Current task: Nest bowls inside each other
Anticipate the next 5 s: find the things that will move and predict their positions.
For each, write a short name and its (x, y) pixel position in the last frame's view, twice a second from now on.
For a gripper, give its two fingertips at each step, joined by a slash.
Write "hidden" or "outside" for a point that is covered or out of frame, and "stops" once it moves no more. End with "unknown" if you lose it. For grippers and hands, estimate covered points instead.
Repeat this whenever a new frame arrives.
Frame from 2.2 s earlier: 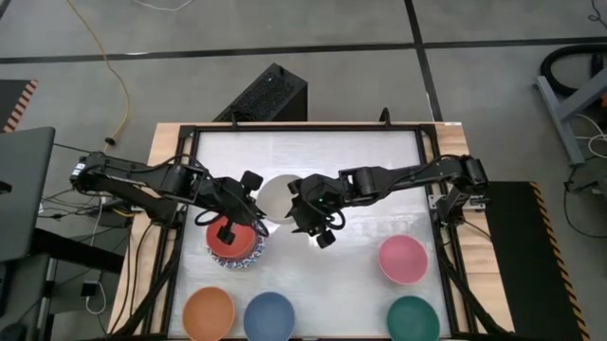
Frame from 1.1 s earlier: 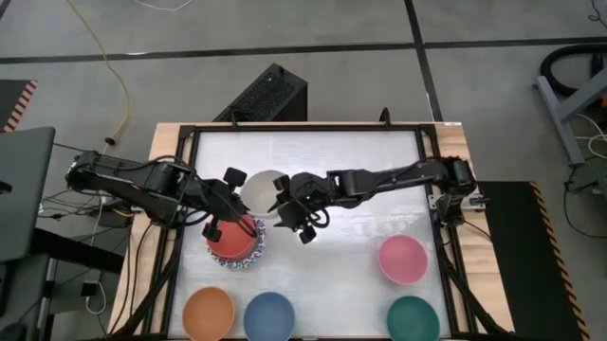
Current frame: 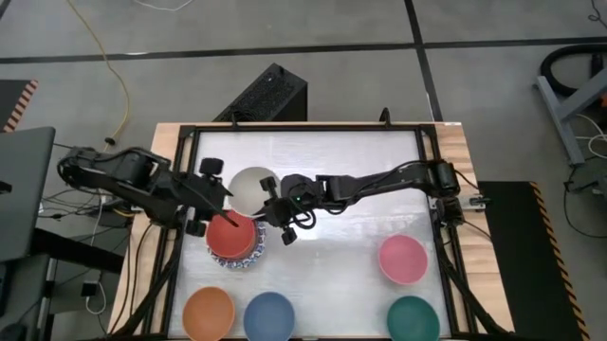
white bowl: (253, 192) (231, 211) (229, 221) (228, 228) stops
robot's left gripper: (232, 196)/(229, 209) (220, 186)/(219, 200) (219, 186)/(218, 200) (219, 186)/(218, 199) (219, 185)/(218, 199) (219, 182)/(218, 196) (219, 182)/(218, 196) (220, 181)/(219, 195) (221, 183)/(220, 196) (224, 192)/(221, 206) (238, 227)/(233, 239)
robot's right gripper: (252, 220)/(252, 218) (234, 238)/(234, 237) (232, 250)/(231, 248) (235, 256)/(229, 248) (235, 261)/(224, 247) (230, 231)/(229, 230) (229, 231)/(229, 231) (229, 241)/(229, 241) (233, 245)/(233, 245) (245, 237)/(245, 236) (325, 204)/(325, 203)

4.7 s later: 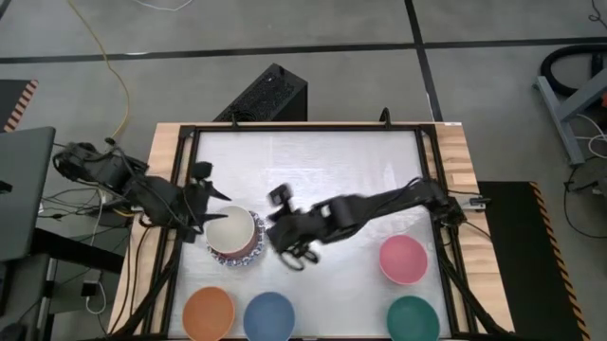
orange bowl: (209, 314) (209, 314) (209, 314) (209, 314) (209, 314) (209, 314) (208, 313) (206, 312) (207, 310) (222, 304) (239, 266)
robot's left gripper: (231, 200)/(228, 213) (230, 237)/(227, 249) (201, 262)/(203, 272) (194, 268)/(198, 277) (203, 277)/(205, 288) (202, 278)/(206, 296) (198, 279)/(200, 297) (200, 279)/(201, 290) (205, 288)/(205, 288) (216, 274)/(216, 274) (233, 239)/(233, 239)
robot's right gripper: (269, 219)/(269, 219) (343, 211)/(343, 211) (363, 218)/(363, 213) (355, 228)/(354, 218) (349, 232)/(349, 222) (348, 232)/(348, 222) (347, 232)/(347, 222) (346, 233)/(346, 223) (346, 233)/(346, 223) (334, 237)/(333, 227) (310, 259)/(305, 249)

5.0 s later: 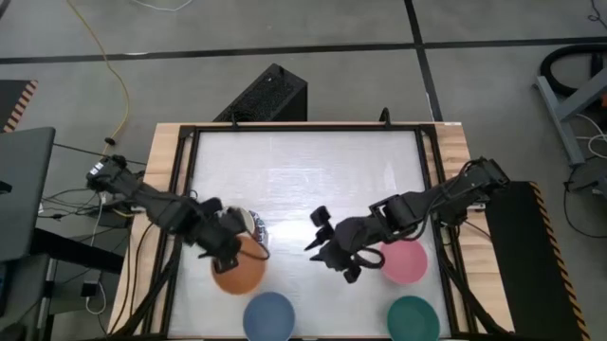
orange bowl: (239, 266) (247, 246) (254, 228) (260, 224) (263, 219) (267, 214) (268, 210) (271, 210) (275, 209) (271, 204) (252, 205)
robot's left gripper: (233, 239)/(233, 239) (243, 213)/(243, 213) (250, 204)/(250, 204) (256, 199)/(256, 199) (256, 195)/(256, 195) (260, 192)/(260, 192) (265, 184)/(265, 184) (268, 188)/(268, 188) (273, 190)/(273, 193) (258, 172)/(257, 186) (213, 136)/(217, 150)
robot's right gripper: (310, 259)/(305, 249) (296, 264)/(289, 256) (286, 269)/(279, 263) (282, 262)/(275, 256) (279, 246)/(272, 240) (286, 229)/(279, 223) (290, 227)/(283, 221) (293, 225)/(289, 223) (293, 228)/(292, 227) (293, 227)/(293, 227) (262, 226)/(262, 226)

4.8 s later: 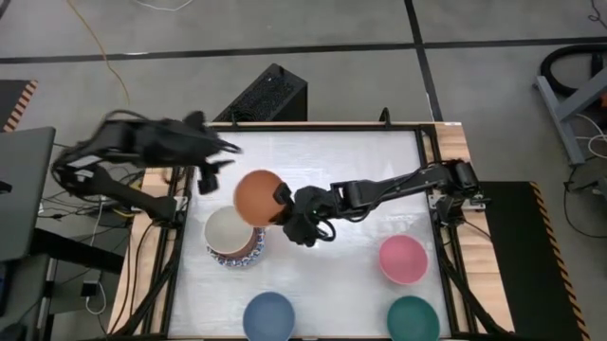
orange bowl: (261, 198) (239, 216) (228, 225) (229, 224) (230, 226) stops
robot's left gripper: (231, 147)/(234, 161) (199, 129)/(204, 143) (200, 131)/(205, 145) (199, 131)/(204, 145) (202, 131)/(207, 145) (202, 132)/(207, 146) (203, 132)/(207, 146) (232, 176)/(235, 184) (244, 212)/(244, 213) (251, 233)/(251, 233) (252, 237)/(252, 237)
robot's right gripper: (271, 222)/(271, 221) (251, 238)/(250, 237) (245, 242)/(245, 242) (247, 245)/(247, 244) (251, 247)/(251, 247) (247, 245)/(244, 242) (247, 238)/(239, 229) (291, 206)/(287, 198) (322, 189)/(322, 187) (327, 203)/(327, 202) (328, 212)/(327, 211)

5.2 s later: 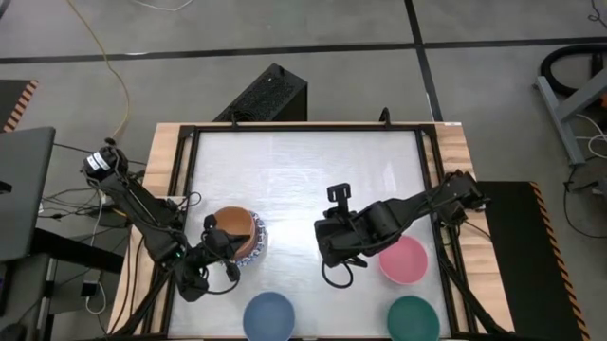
robot's left gripper: (252, 239)/(252, 239) (254, 244)/(254, 244) (254, 241)/(254, 241) (250, 233)/(250, 233) (256, 232)/(256, 232) (258, 232)/(258, 232) (258, 236)/(258, 236) (258, 230)/(258, 232) (256, 220)/(257, 224) (259, 202)/(260, 213) (261, 213)/(260, 224)
robot's right gripper: (326, 213)/(326, 212) (328, 228)/(328, 227) (329, 224)/(328, 224) (331, 223)/(331, 222) (331, 226)/(331, 225) (335, 229)/(335, 228) (336, 232)/(335, 231) (341, 231)/(340, 226) (355, 205)/(357, 201) (381, 204)/(388, 198) (393, 227)/(399, 219)

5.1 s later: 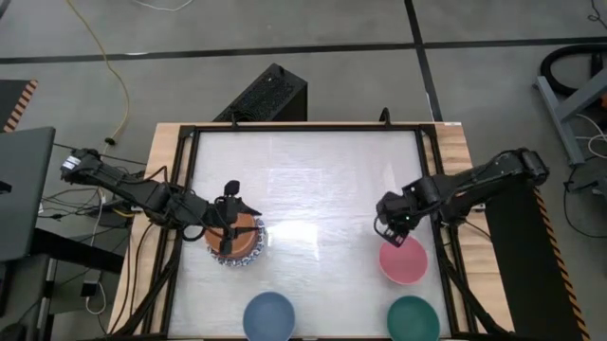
pink bowl: (403, 260) (403, 260) (403, 259) (403, 258) (382, 241) (363, 218) (361, 211) stops
robot's left gripper: (262, 215)/(261, 227) (262, 212)/(261, 229) (262, 211)/(261, 228) (262, 211)/(261, 228) (260, 194)/(262, 210) (253, 177)/(256, 191) stops
robot's right gripper: (396, 231)/(401, 222) (409, 236)/(417, 225) (407, 240)/(414, 229) (404, 240)/(407, 234) (387, 227)/(387, 227) (367, 196)/(367, 196) (361, 194)/(361, 193) (356, 192)/(356, 192) stops

